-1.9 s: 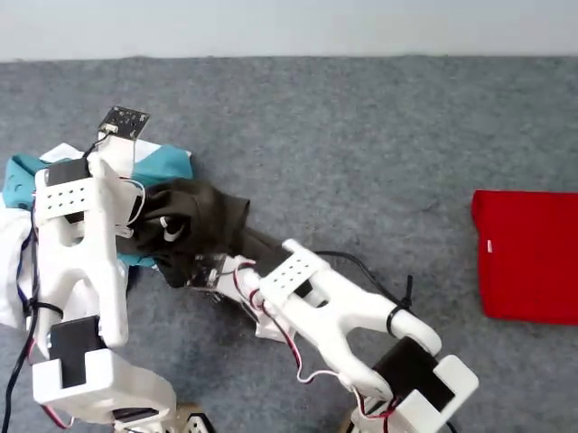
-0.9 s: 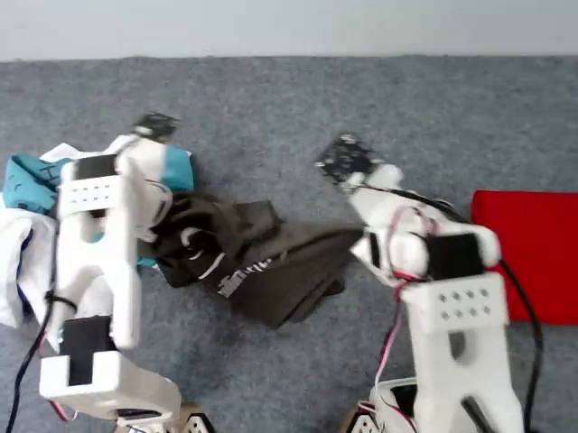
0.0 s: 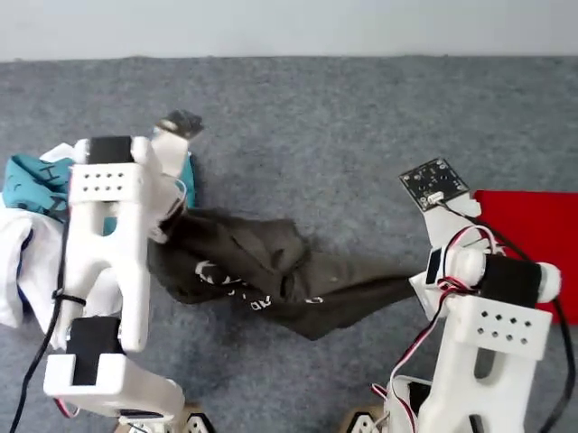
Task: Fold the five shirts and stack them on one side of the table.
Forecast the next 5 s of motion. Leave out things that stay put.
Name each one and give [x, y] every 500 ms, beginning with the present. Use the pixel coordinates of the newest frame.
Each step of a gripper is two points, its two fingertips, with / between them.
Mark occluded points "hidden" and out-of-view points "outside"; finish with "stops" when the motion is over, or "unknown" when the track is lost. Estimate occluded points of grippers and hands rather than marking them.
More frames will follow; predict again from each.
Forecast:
dark olive printed T-shirt: [266, 270] [271, 275] [273, 276] [273, 276] [273, 276] [273, 276] [270, 249] [268, 222] [264, 217] [253, 288] [251, 295]
left gripper: [181, 228]/[174, 234] [203, 209]/[176, 217] [257, 208]/[228, 208] [286, 217]/[264, 213] [281, 218]/[267, 216] [275, 219]/[270, 218] [202, 158]/[196, 156] [129, 96]/[122, 95] [70, 47]/[63, 45] outside outside
right gripper: [412, 288]/[414, 281] [411, 288]/[413, 281] [409, 290]/[411, 284] [408, 292]/[410, 285] [407, 292]/[409, 286] [406, 293]/[408, 287] [450, 246]/[456, 241] [494, 198]/[503, 195] [535, 172]/[547, 171] [562, 224]/[573, 226] [570, 244]/[576, 249]

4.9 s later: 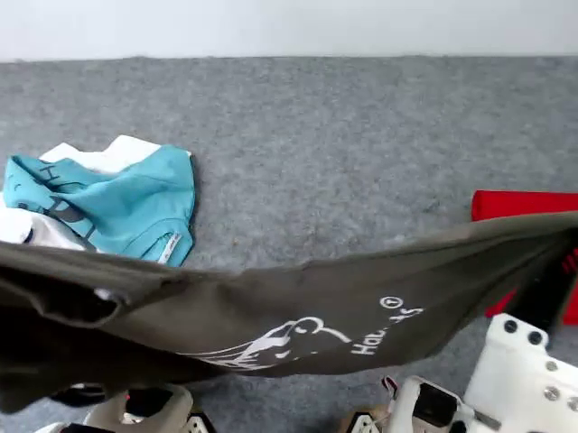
dark olive printed T-shirt: [251, 305] [253, 257] [305, 185] [325, 176] [340, 170] [333, 175] [331, 200] [324, 213] [319, 227] [320, 232] [321, 234]
left gripper: outside [2, 54]/[0, 59] [79, 0]/[38, 0] [148, 4]/[125, 4] [209, 13]/[201, 12] [237, 41]/[228, 39] [233, 98]/[226, 97] [201, 132]/[195, 134] [196, 191]/[190, 193] [194, 238]/[187, 241] [194, 257]/[187, 260]
right gripper: [569, 239]/[576, 244] [574, 263]/[576, 271] outside outside [537, 79]/[545, 81] [488, 70]/[495, 72] [465, 115]/[472, 116] [469, 154]/[475, 157] [459, 218]/[466, 221] [445, 257]/[451, 260] [450, 265]/[457, 268]

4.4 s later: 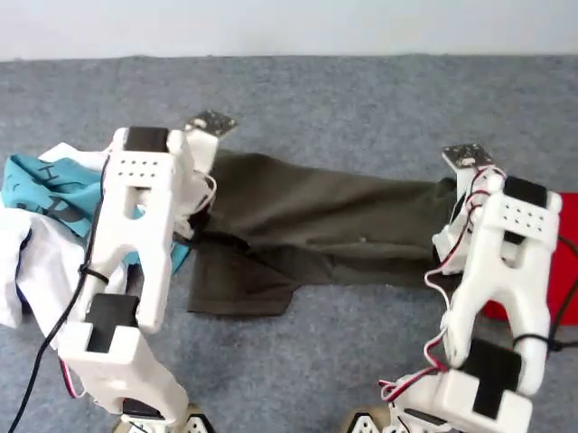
dark olive printed T-shirt: [320, 232] [321, 234] [322, 236] [323, 238] [324, 241] [325, 243] [326, 243] [326, 243] [322, 242] [314, 241] [313, 240]
left gripper: [194, 235]/[187, 237] [194, 254]/[187, 256] [194, 273]/[187, 275] [195, 290]/[189, 291] [205, 299]/[199, 300] [211, 305]/[205, 305] stops
right gripper: [443, 255]/[450, 258] [449, 263]/[456, 266] [455, 271]/[461, 274] [459, 278]/[467, 281] [455, 279]/[473, 284] [441, 276]/[465, 281] [410, 265]/[437, 267] [380, 255]/[409, 253] [387, 251]/[410, 250] [418, 252]/[430, 253] [437, 253]/[444, 256]

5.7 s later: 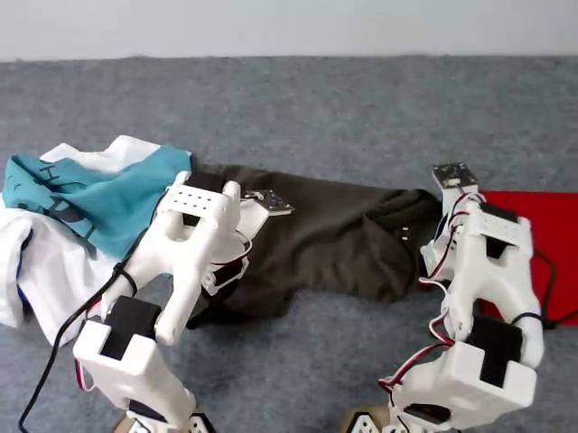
dark olive printed T-shirt: [313, 240] [316, 242] [322, 248] [324, 249] stops
right gripper: [435, 262]/[443, 265] [443, 274]/[450, 276] [461, 294]/[470, 297] [466, 299]/[481, 304] [436, 285]/[456, 289] [405, 272]/[431, 274] [404, 272]/[429, 274] [404, 278]/[416, 279] [419, 286]/[429, 288] [439, 294]/[449, 297] [460, 303]/[470, 307]

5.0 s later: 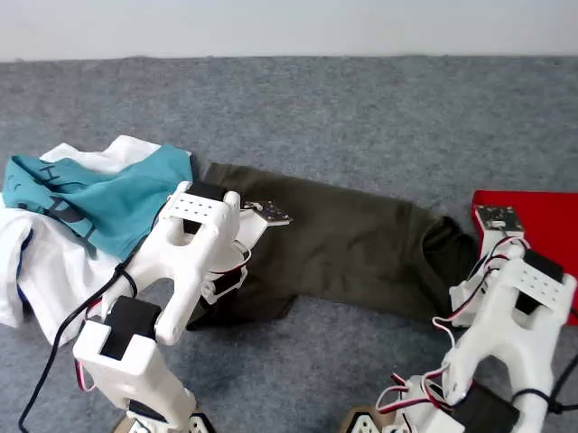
left gripper: [211, 311]/[205, 310] [211, 311]/[205, 310] [211, 311]/[205, 310] [211, 311]/[205, 310] [211, 311]/[205, 310] [211, 311]/[204, 310] [211, 316]/[201, 312] [209, 326]/[194, 320] [199, 327]/[182, 317] [184, 319]/[168, 308] [183, 320]/[172, 313]
right gripper: [460, 303]/[470, 307] [485, 295]/[506, 306] [480, 277]/[501, 285] [475, 259]/[495, 265] [465, 246]/[485, 249] [446, 240]/[468, 241] [428, 248]/[450, 246] [408, 275]/[429, 270] [398, 293]/[417, 286] stops

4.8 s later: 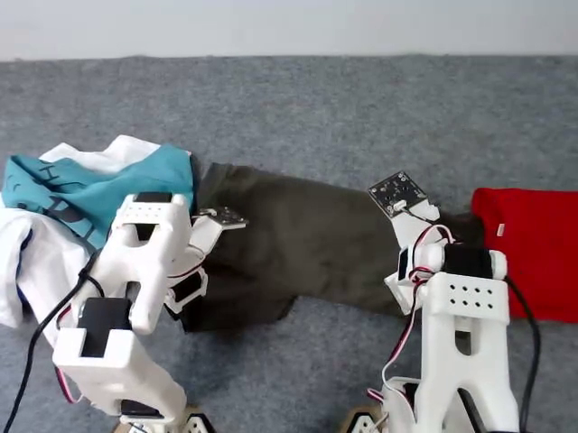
left gripper: [182, 319]/[169, 309] [183, 320]/[178, 318] [209, 298]/[203, 297] [224, 255]/[217, 255] [223, 233]/[215, 233] [226, 231]/[212, 227] [230, 229]/[205, 223] [199, 200]/[172, 202] [146, 208]/[118, 210] stops
right gripper: [399, 294]/[418, 287] [399, 294]/[418, 287] [399, 296]/[418, 289] [397, 305]/[416, 298] [395, 311]/[413, 304] [389, 313]/[408, 306] [375, 314]/[394, 306] [326, 307]/[344, 295] [260, 280]/[274, 266] [248, 261]/[257, 251] [285, 242]/[293, 235]

